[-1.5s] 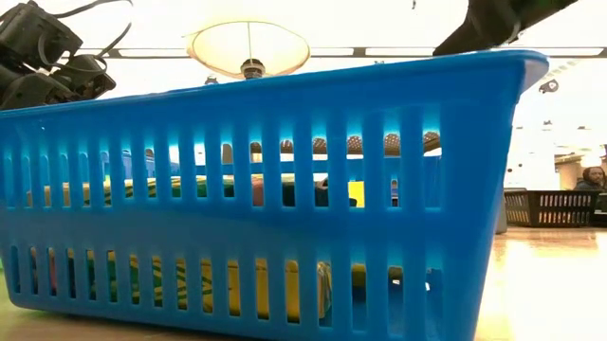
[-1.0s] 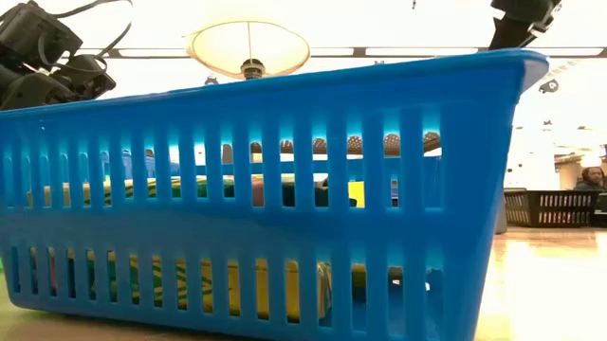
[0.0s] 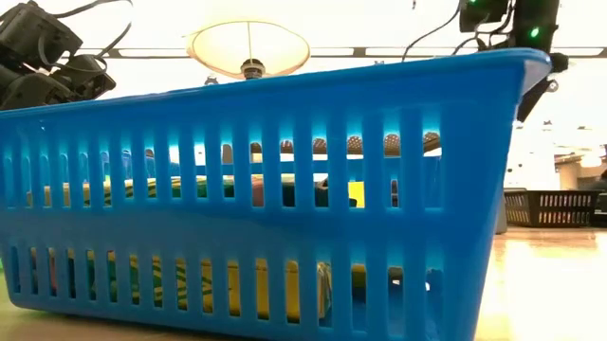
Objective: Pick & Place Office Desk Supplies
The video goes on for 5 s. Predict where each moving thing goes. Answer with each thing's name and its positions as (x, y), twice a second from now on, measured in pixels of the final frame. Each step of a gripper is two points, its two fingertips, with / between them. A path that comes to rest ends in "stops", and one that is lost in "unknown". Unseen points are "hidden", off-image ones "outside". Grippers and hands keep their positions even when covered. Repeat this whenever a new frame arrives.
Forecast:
right gripper: (515, 119)/(522, 121) (506, 154)/(513, 156) (497, 189)/(505, 191) (489, 194)/(497, 196) (487, 192)/(494, 194) (501, 200)/(509, 201) (516, 207)/(523, 208) (514, 206)/(522, 207) (509, 204)/(517, 205) (528, 213)/(536, 219) (552, 216)/(560, 227)

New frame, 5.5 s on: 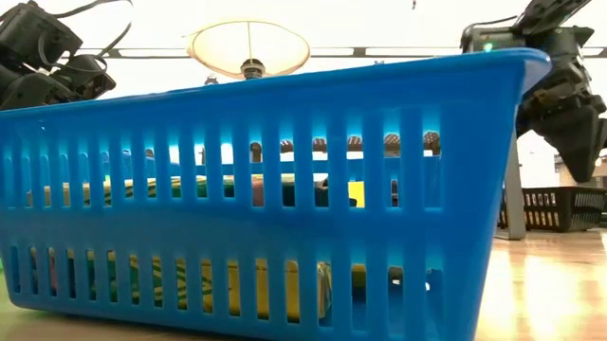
black plastic basket: (553, 208) (553, 208) (553, 208) (553, 208) (553, 208) (553, 208) (553, 208) (553, 209) (553, 209) (555, 209) (568, 204)
right gripper: (575, 180)/(584, 182) (512, 116)/(524, 114) (494, 109)/(510, 110) (490, 116)/(510, 117) (487, 133)/(510, 135) (483, 156)/(507, 158) (480, 179)/(504, 181) (484, 189)/(505, 192) (490, 195)/(509, 198) (497, 200)/(513, 202) (509, 195)/(517, 197)

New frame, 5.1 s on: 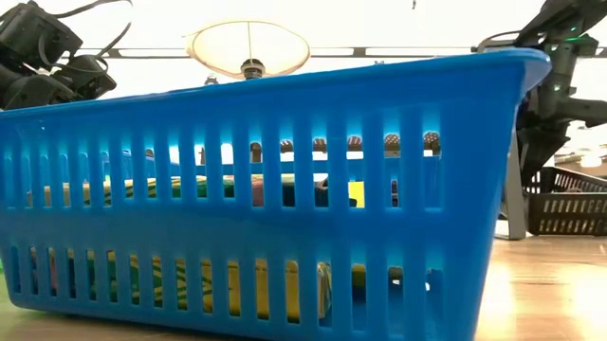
black plastic basket: (571, 203) (575, 204) (577, 202) (579, 169) (565, 95) (512, 24) (479, 49) (465, 62) (451, 74) (444, 76) (441, 80)
right gripper: (512, 194)/(518, 196) (524, 194)/(529, 196) (544, 197)/(549, 200) (544, 169)/(548, 173) (517, 90)/(520, 94) (465, 23)/(461, 26) (434, 45)/(430, 46) (422, 60)/(417, 62) (409, 76)/(405, 78) (402, 78)/(398, 80) (403, 80)/(396, 81)

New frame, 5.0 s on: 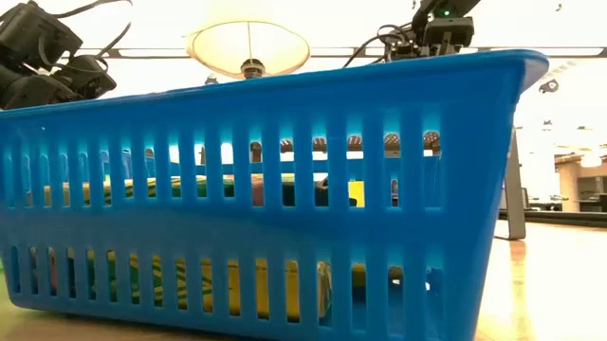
right gripper: (403, 80)/(396, 81) (409, 81)/(391, 82) (416, 77)/(397, 77) (428, 61)/(409, 54) (438, 41)/(417, 26) (434, 30)/(425, 22) (442, 22)/(420, 20) (452, 14)/(411, 16) (463, 5)/(402, 13) (491, 76)/(413, 73) (524, 166)/(428, 148)

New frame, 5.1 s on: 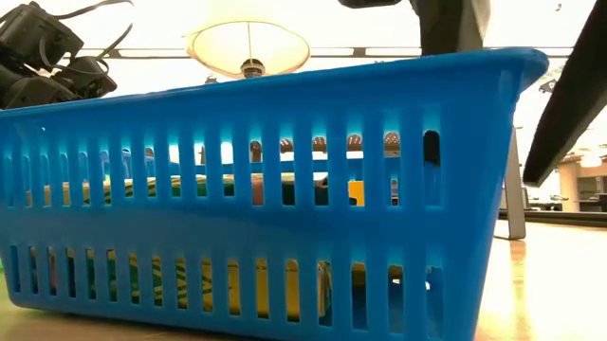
blue plastic basket: (270, 201) (252, 201) (287, 202) (340, 201) (360, 182) (375, 177) (368, 155) (348, 119) (327, 57) (313, 28) (320, 39)
right gripper: (531, 184)/(432, 163) (476, 199)/(405, 181) (456, 203)/(416, 191) (459, 200)/(439, 193) (437, 182)/(425, 174) (429, 177)/(419, 169) (424, 154)/(416, 147) (397, 117)/(391, 110) (360, 39)/(356, 37) (332, 0)/(329, 0) (326, 18)/(324, 14)

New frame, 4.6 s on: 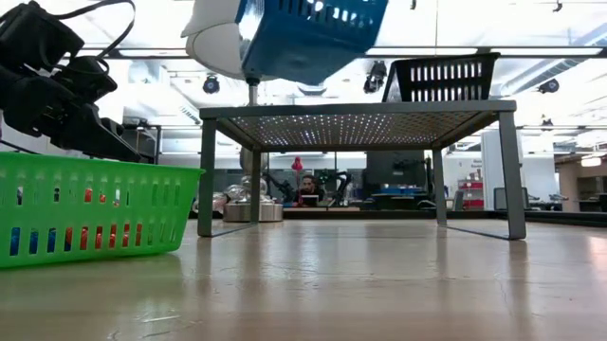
blue plastic basket: (311, 28) (322, 42) (330, 62) (335, 73) (339, 81) stops
right gripper: (327, 0)/(324, 0) (326, 23)/(324, 18) (330, 45)/(328, 41) (334, 64)/(332, 60) (336, 77)/(335, 73) (337, 80)/(335, 76) (338, 81)/(337, 78) (329, 78)/(340, 81) (322, 59)/(331, 56) outside outside

